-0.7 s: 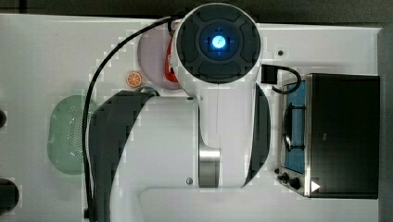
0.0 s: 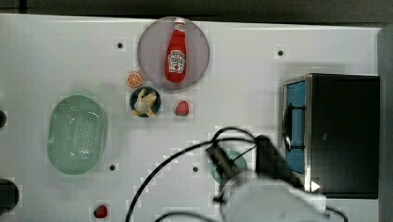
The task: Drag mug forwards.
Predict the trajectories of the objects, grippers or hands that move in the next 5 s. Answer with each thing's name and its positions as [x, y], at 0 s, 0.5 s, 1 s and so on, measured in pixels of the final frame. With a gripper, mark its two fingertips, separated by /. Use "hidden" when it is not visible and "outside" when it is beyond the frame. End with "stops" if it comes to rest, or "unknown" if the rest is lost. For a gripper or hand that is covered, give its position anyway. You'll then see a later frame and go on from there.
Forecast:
green mug: [228, 166] hidden hidden hidden hidden hidden hidden [234, 103] [236, 83] [237, 71] [236, 66]
gripper: [241, 195]/[217, 158] [237, 162]/[223, 133] [235, 166]/[234, 140] [231, 158]/[232, 135] [231, 151]/[231, 142] [225, 130]/[225, 122] [234, 108]/[235, 99] [236, 87]/[237, 78] [237, 66]/[237, 58] [231, 55]/[231, 46] [233, 61]/[232, 39]

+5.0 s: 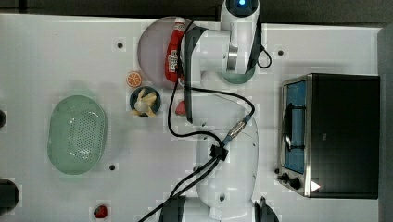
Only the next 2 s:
gripper: [233, 60]/[233, 40] [227, 77]/[226, 52] [218, 93]/[211, 65] [221, 114]/[202, 83] [231, 151]/[210, 117]

